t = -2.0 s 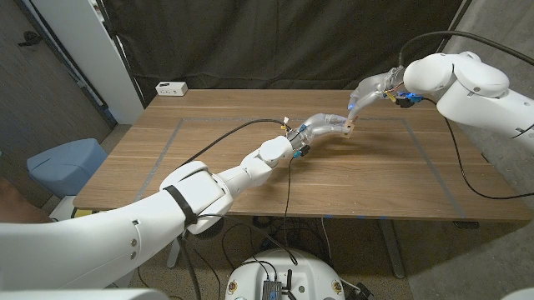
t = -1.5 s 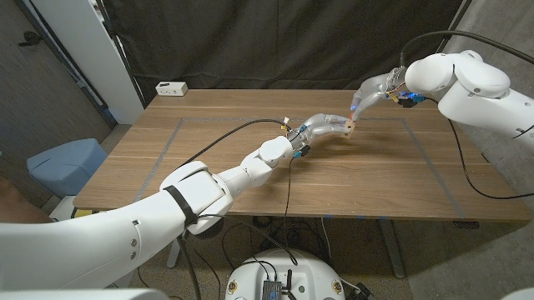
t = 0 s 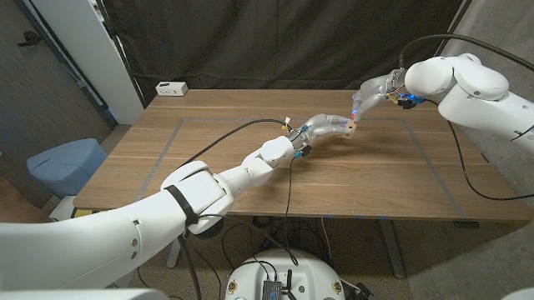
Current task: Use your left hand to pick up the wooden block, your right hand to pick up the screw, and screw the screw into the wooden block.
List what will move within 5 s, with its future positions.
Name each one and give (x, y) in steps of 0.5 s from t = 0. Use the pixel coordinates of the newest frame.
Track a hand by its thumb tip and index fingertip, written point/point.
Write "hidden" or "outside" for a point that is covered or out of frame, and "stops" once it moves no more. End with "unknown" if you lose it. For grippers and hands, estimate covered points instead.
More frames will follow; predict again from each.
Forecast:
right robot hand: (353, 114)/(356, 121) (354, 116)/(356, 122) (354, 116)/(356, 122) (354, 117)/(356, 122) (355, 118)/(354, 123) (356, 119)/(352, 123) stops

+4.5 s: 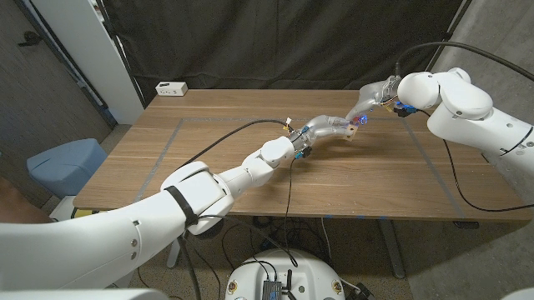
right robot hand: (360, 122)/(346, 119) (360, 121)/(347, 120) (360, 119)/(348, 122) (358, 117)/(350, 124) (356, 117)/(355, 125) (356, 118)/(357, 125) (356, 118)/(358, 124) (356, 118)/(359, 123) (356, 118)/(358, 123) stops

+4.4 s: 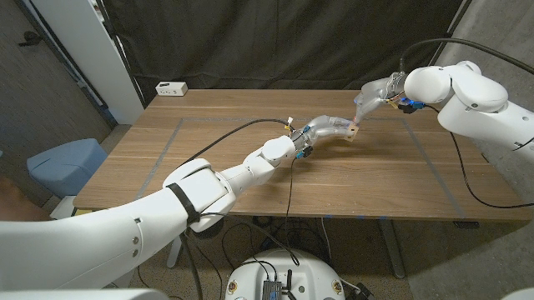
right robot hand: (356, 119)/(356, 124) (358, 119)/(355, 123) (359, 120)/(353, 122) (360, 120)/(351, 121) (360, 121)/(349, 119) (361, 121)/(345, 116) (361, 119)/(343, 115) (361, 118)/(346, 117) (361, 118)/(350, 120) (358, 118)/(352, 124) (357, 117)/(355, 125)

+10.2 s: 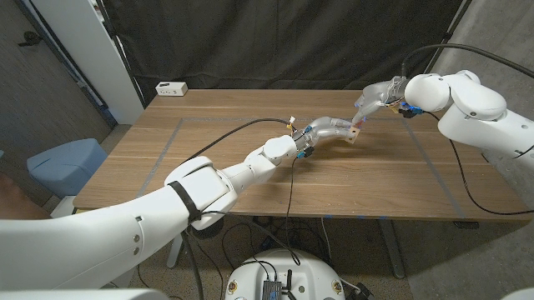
wooden block: (353, 134) (352, 134) (351, 134) (351, 134) (351, 133) (352, 134) (353, 134) (352, 132) (349, 126) (346, 122) (344, 120)
red screw: (358, 125) (356, 124) (355, 124) (355, 123) (355, 123) (355, 123) (356, 123) (355, 121) (352, 117) (349, 112) (347, 109)
left robot hand: (352, 127)/(350, 137) (351, 127)/(349, 137) (350, 127)/(348, 137) (350, 127)/(348, 137) (350, 126)/(348, 136) (351, 127)/(349, 137) (352, 127)/(350, 137) (351, 124)/(348, 134) (347, 120)/(346, 130) (344, 116)/(342, 125) (342, 114)/(340, 123)
right robot hand: (361, 120)/(353, 124) (361, 120)/(351, 119) (361, 121)/(350, 118) (362, 122)/(350, 118) (362, 121)/(347, 116) (363, 118)/(348, 116) (362, 115)/(350, 115) (365, 107)/(350, 110) (366, 102)/(350, 104) (368, 100)/(351, 98) (370, 98)/(354, 92)

